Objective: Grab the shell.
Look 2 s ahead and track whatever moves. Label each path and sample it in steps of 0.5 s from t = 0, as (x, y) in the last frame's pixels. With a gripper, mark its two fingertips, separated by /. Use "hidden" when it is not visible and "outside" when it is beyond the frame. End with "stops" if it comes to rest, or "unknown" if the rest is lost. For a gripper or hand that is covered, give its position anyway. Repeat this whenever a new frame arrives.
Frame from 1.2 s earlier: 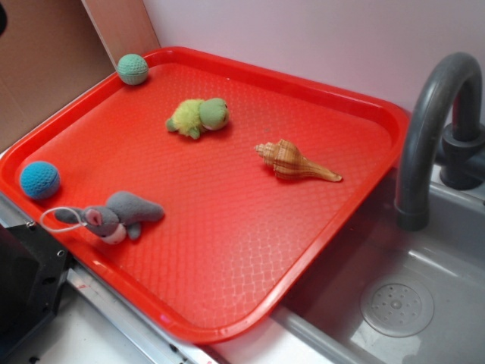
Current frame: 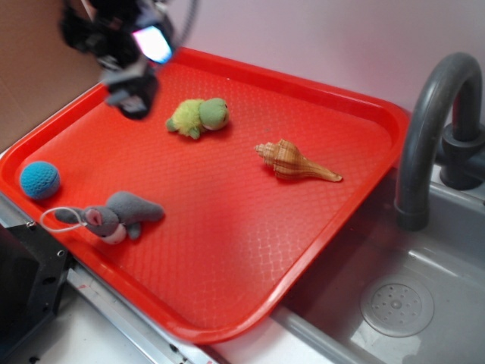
robot's right gripper: (168, 55)/(157, 95) (257, 87)/(244, 121) (300, 125)/(285, 162) (311, 156)/(292, 195) (306, 166)/(292, 198)

